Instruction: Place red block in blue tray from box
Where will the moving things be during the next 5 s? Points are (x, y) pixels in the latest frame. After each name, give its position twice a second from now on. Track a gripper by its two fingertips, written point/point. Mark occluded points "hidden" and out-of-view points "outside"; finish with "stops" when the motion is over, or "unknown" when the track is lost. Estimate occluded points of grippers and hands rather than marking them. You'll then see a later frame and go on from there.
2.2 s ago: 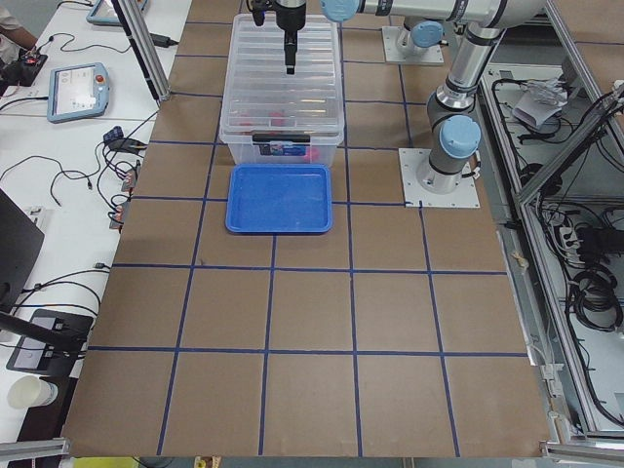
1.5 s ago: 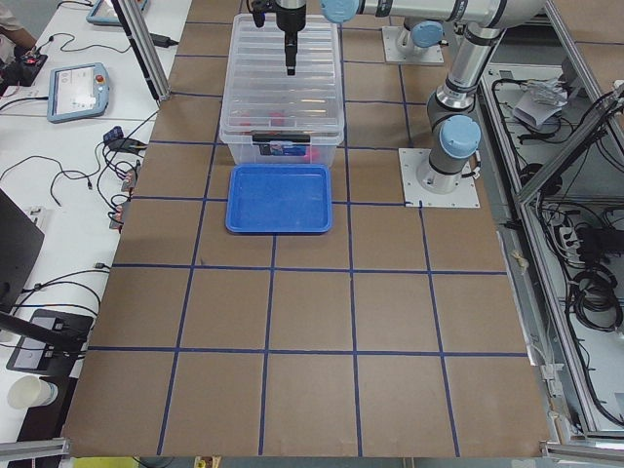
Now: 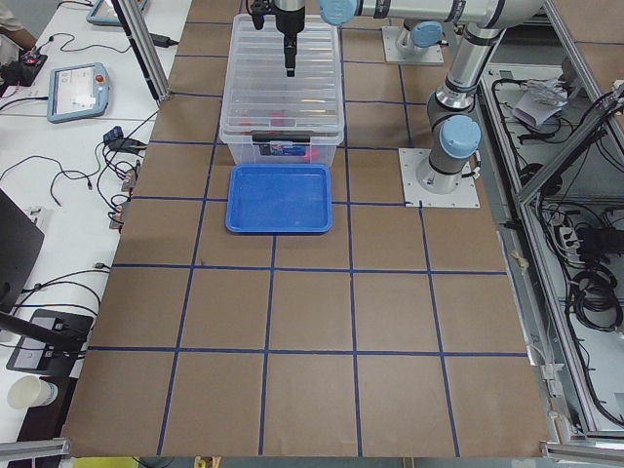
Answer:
clear plastic box lid: (283, 73) (283, 73) (283, 73) (283, 65) (284, 54) (285, 44) (285, 35) (285, 31) stops
robot's left gripper: (291, 78)/(292, 58) (291, 77)/(292, 58) (291, 78)/(291, 59) (290, 78)/(291, 59) (290, 79)/(291, 59) (288, 86)/(289, 67) (287, 91)/(287, 72) (280, 100)/(281, 81) (275, 111)/(276, 92) (276, 127)/(277, 109) (275, 137)/(276, 119)
robot's right gripper: (291, 10)/outside (287, 21)/(290, 8) (285, 24)/(288, 11) (284, 21)/(287, 8) (284, 12)/outside (284, 4)/outside outside outside outside outside outside

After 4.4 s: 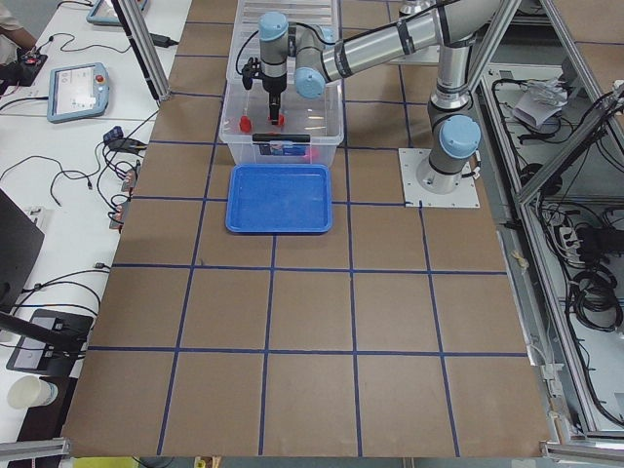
red block: hidden hidden hidden hidden hidden (275, 128) (274, 113) (274, 98) (276, 132) (279, 161) (283, 184)
robot's left gripper: (275, 124)/(276, 106) (275, 136)/(276, 118) (275, 143)/(274, 125) (273, 150)/(270, 133) (273, 148)/(272, 139) (272, 138)/(271, 131) (269, 114)/(269, 107) (272, 101)/(273, 94) (272, 140)/(274, 131) (274, 171)/(276, 163) (279, 192)/(281, 183)

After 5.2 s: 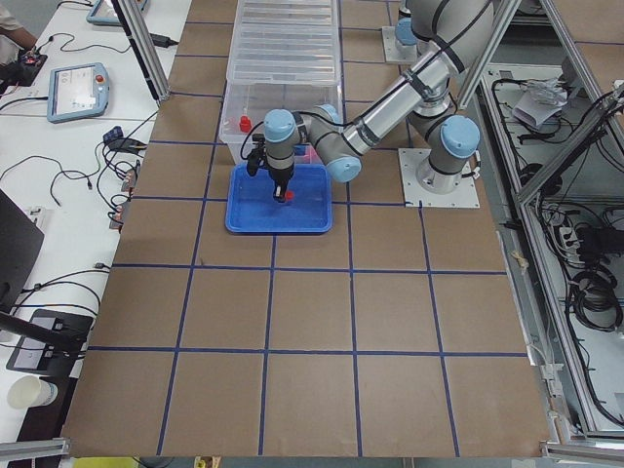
clear plastic box lid: (286, 28) (286, 28) (286, 28) (286, 30) (285, 38) (284, 47) (284, 59) (283, 69) (283, 74) stops
robot's left gripper: (282, 202)/(284, 194) (274, 206)/(277, 189) (272, 181)/(274, 159) (280, 135)/(279, 114) (287, 88)/(286, 69) (288, 76)/(289, 56) stops
robot's right gripper: outside outside outside outside outside (285, 2)/outside (283, 10)/outside (284, 16)/(287, 3) (283, 18)/(286, 5) (284, 4)/outside outside

